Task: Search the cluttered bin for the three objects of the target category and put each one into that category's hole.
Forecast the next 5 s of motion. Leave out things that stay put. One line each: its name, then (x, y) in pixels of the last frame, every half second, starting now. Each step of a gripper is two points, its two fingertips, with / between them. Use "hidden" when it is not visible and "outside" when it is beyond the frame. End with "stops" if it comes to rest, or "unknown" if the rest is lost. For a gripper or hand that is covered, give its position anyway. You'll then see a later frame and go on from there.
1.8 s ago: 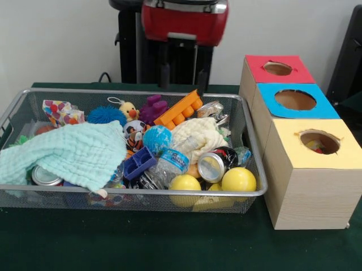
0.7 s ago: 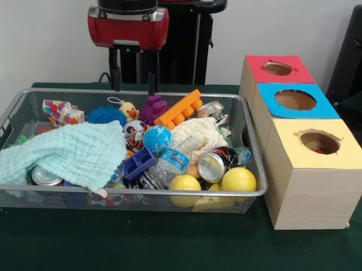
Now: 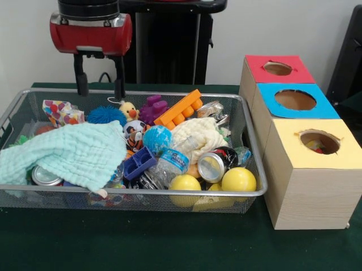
gripper: (109, 98)/(82, 97) (110, 104)/(82, 104) (86, 107)/(58, 108) (52, 105)/(25, 105) (64, 106)/(39, 106) (84, 109)/(60, 111) (90, 116)/(67, 117) (87, 118)/(65, 120) (87, 118)/(65, 120) (93, 133)/(71, 135) (103, 147)/(82, 150)

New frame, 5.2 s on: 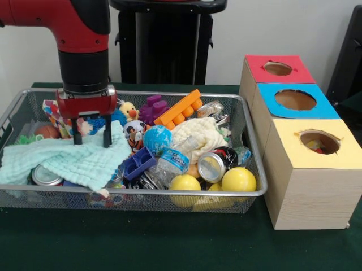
polka-dot cloth: (65, 120) (64, 117) (64, 117) (64, 117) (64, 117) (64, 117) (64, 117) (66, 116) (70, 112) (93, 83) (135, 55)
gripper: (102, 146)/(80, 149) (74, 111)/(51, 113) (54, 80)/(30, 80) (72, 89)/(49, 90) (81, 106)/(59, 108) (77, 109)/(56, 111) (83, 118)/(62, 121) (80, 129)/(80, 129) (83, 124)/(83, 124) (101, 82)/(101, 82) (136, 37)/(136, 37)

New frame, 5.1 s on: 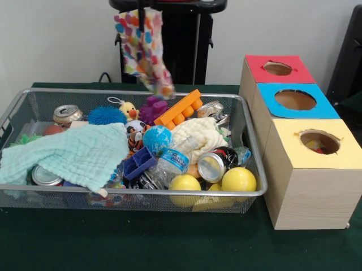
polka-dot cloth: (144, 50) (203, 38) (252, 40) (265, 56) (271, 68) (292, 76) (316, 80) (328, 73) (343, 72) (346, 79) (333, 107)
gripper: (147, 31)/(147, 31) (207, 19)/(207, 19) (257, 24)/(257, 24) (270, 39)/(270, 39) (276, 58)/(276, 58) (297, 77)/(297, 77) (328, 81)/(328, 81) (342, 65)/(342, 65) (354, 51)/(354, 51) (358, 56)/(358, 56) (340, 84)/(340, 84)

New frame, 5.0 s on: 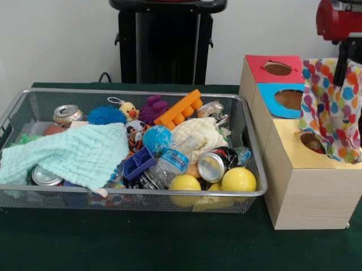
polka-dot cloth: (333, 107) (330, 129) (326, 134) (321, 133) (316, 132) (318, 134) (320, 135) (323, 137) (326, 141) (326, 142) (324, 145)
gripper: (340, 84)/(340, 84) (330, 107)/(330, 107) (317, 114)/(317, 114) (308, 118)/(308, 118) (298, 130)/(298, 130) (300, 135)/(300, 135) (301, 135)/(301, 135) (308, 144)/(308, 144) (311, 167)/(311, 167) (311, 171)/(311, 171) (316, 180)/(301, 179)

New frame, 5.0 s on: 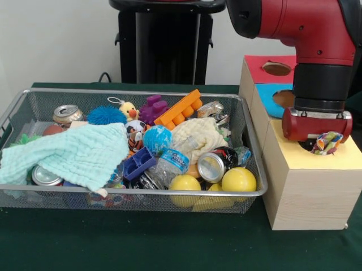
gripper: (317, 180)/(300, 179) (317, 179)/(300, 178) (319, 157)/(301, 156) (326, 104)/(302, 102) (320, 84)/(294, 81) (269, 92)/(243, 89) (188, 105)/(163, 100) (154, 112)/(129, 107) (168, 122)/(143, 118) (169, 127)/(143, 124) (125, 128)/(100, 125)

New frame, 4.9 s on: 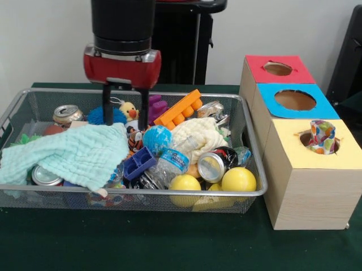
mint green cloth: (71, 155) (71, 155) (71, 155) (71, 155) (68, 154) (62, 151) (63, 150) (64, 151) (85, 140) (117, 106) (124, 95)
gripper: (134, 128)/(108, 125) (112, 128)/(86, 125) (114, 131)/(90, 128) (119, 138)/(96, 136) (99, 145)/(79, 143) (103, 154)/(84, 153) (100, 160)/(100, 160) (102, 156)/(102, 156) (109, 114)/(109, 114) (118, 74)/(118, 74) (123, 48)/(123, 48)

